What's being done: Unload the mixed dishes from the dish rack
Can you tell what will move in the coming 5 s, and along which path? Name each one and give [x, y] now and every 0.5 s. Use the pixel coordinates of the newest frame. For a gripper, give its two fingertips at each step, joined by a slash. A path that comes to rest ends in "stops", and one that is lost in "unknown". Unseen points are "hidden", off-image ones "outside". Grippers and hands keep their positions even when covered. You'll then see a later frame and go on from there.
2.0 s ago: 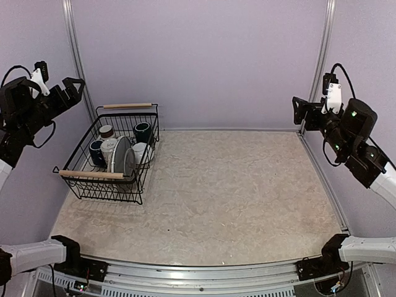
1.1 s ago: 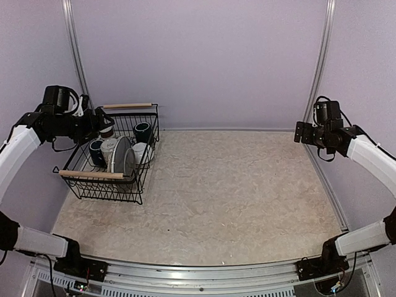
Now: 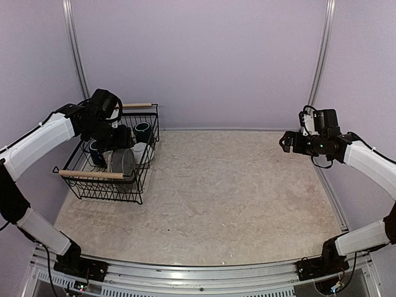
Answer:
gray reindeer plate: [124, 162] [124, 162] [125, 162] [126, 162] [127, 159] [130, 148] [150, 132] [168, 132] [172, 138] [177, 141] [181, 146]
robot's left gripper: [117, 147]/[133, 145] [115, 144]/[129, 141] [120, 149]/[131, 147] [126, 150]/[131, 149] [129, 147]/[130, 146] [133, 130]/[134, 130] [159, 127]/[160, 128] [174, 136]/[174, 137] [175, 143]/[175, 145] [176, 148]/[176, 149] [178, 153]/[178, 154]
robot's right gripper: [281, 142]/[301, 145] [278, 145]/[299, 148] [278, 145]/[298, 148] [275, 146]/[295, 150] [270, 149]/[290, 153] [266, 147]/[286, 151] [244, 132]/[262, 140] [212, 113]/[225, 127] [188, 113]/[198, 126] [185, 128]/[192, 136] [185, 139]/[191, 146]

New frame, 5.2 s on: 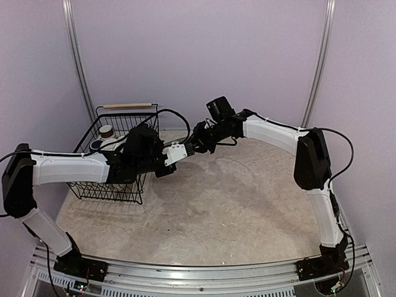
gray reindeer plate: [183, 147] [197, 150] [227, 154] [255, 157] [264, 158] stops
robot's left gripper: [179, 155]/[179, 156] [176, 137]/[187, 163] [161, 100]/[181, 116] [118, 107]/[137, 105] [105, 121]/[121, 109] [109, 132]/[124, 117] [110, 131]/[125, 120] [117, 135]/[132, 129] [117, 141]/[128, 137] [120, 147]/[126, 145] [123, 151]/[126, 150]
robot's right gripper: [184, 146]/[188, 150] [197, 149]/[198, 151] [239, 153]/[240, 153] [274, 155]/[275, 156] [276, 157]/[277, 159] [276, 155]/[283, 162] [290, 157]/[308, 162] [292, 154]/[312, 159] [279, 155]/[298, 160] [276, 157]/[296, 161] [275, 157]/[295, 161]

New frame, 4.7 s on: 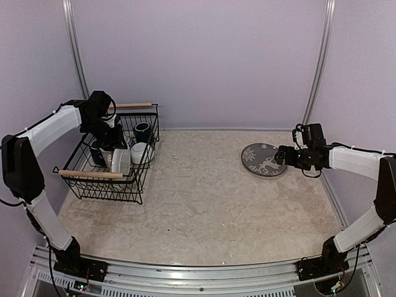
white plate with black stripes: [121, 162] [121, 162] [120, 162] [116, 160] [121, 145] [137, 126] [179, 114] [198, 126] [208, 135] [209, 137] [215, 140]
robot's left gripper: [121, 150]/[127, 148] [123, 150]/[125, 150] [122, 150]/[123, 149] [115, 144]/[117, 143] [117, 131]/[118, 130] [128, 106]/[130, 106] [179, 114]/[181, 116] [203, 142]/[204, 144] [211, 148]/[212, 150] [209, 139]/[212, 153] [193, 121]/[207, 145]
robot's right gripper: [275, 157]/[295, 161] [274, 157]/[294, 161] [273, 155]/[293, 159] [272, 155]/[292, 160] [270, 155]/[290, 160] [264, 152]/[284, 157] [247, 141]/[264, 151] [237, 126]/[248, 141] [220, 129]/[227, 141] [221, 137]/[222, 139] [230, 140]/[230, 142]

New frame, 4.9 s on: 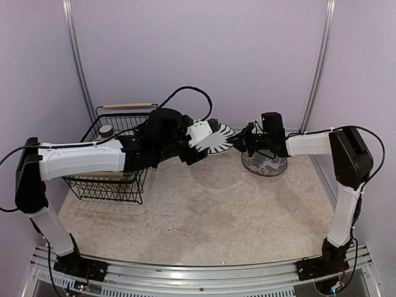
white plate with black stripes: [212, 139] [234, 153] [260, 153] [267, 155] [267, 157] [270, 158] [270, 157] [267, 157] stops
robot's left gripper: [195, 124]/[207, 148] [155, 95]/[177, 110] [125, 94]/[149, 98] [117, 98]/[141, 98] [116, 100]/[138, 98] [116, 102]/[136, 99] [114, 105]/[132, 98] [102, 109]/[117, 97] [102, 105]/[117, 92] [104, 104]/[118, 89] [107, 106]/[120, 90]
robot's right gripper: [228, 140]/[229, 141] [250, 153]/[251, 154] [279, 154]/[280, 155] [283, 156]/[283, 157] [280, 153]/[282, 158] [280, 151]/[289, 163] [274, 150]/[289, 158] [271, 151]/[290, 156] [267, 150]/[287, 153] [256, 145]/[279, 149] [263, 148]/[285, 154]

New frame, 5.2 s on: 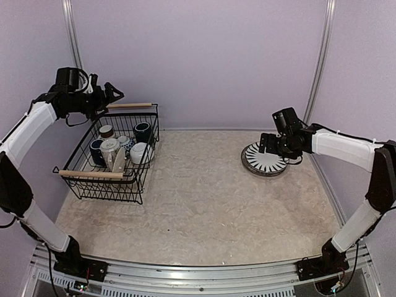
yellow woven-pattern plate: [118, 167] [118, 167] [118, 167] [118, 167] [116, 166] [114, 162] [110, 142] [132, 125] [176, 125] [193, 125] [200, 128]
robot's left gripper: [108, 109]/[123, 96] [116, 141]/[136, 135] [113, 154]/[128, 152] [117, 155]/[122, 155] [119, 154]/[120, 154] [117, 148]/[118, 148] [107, 129]/[108, 129] [127, 114]/[128, 114] [175, 130]/[176, 131] [191, 133]/[191, 134] [200, 139]/[201, 141]
robot's right gripper: [261, 146]/[284, 151] [254, 147]/[277, 152] [246, 143]/[268, 148] [228, 142]/[250, 143] [226, 142]/[248, 144] [224, 143]/[247, 145] [230, 143]/[254, 145] [226, 139]/[249, 141] [208, 123]/[229, 124] [211, 122]/[229, 130] [213, 115]/[226, 126]

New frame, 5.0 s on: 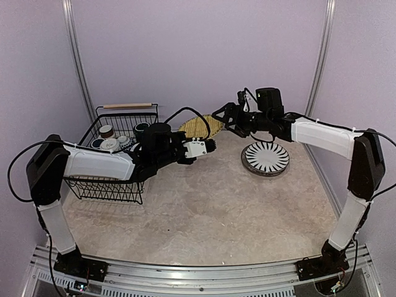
yellow woven-pattern plate: [200, 128] [202, 129] [203, 130] [219, 135] [249, 143] [267, 152] [267, 157] stops
robot's left gripper: [201, 139]/[202, 141] [206, 140]/[206, 141] [205, 141]/[207, 153] [193, 123]/[204, 152] [156, 99]/[174, 115] [139, 99]/[156, 106] [129, 102]/[146, 102] [114, 106]/[132, 100] [110, 119]/[130, 111] [103, 129]/[122, 120] [103, 129]/[121, 120]
robot's right gripper: [213, 116]/[225, 126] [208, 127]/[213, 133] [210, 132]/[211, 132] [226, 135]/[226, 135] [258, 142]/[258, 142] [274, 152]/[275, 152] [273, 153]/[281, 158] [266, 150]/[287, 152] [255, 144]/[276, 145] [233, 142]/[254, 139] [224, 143]/[245, 137]

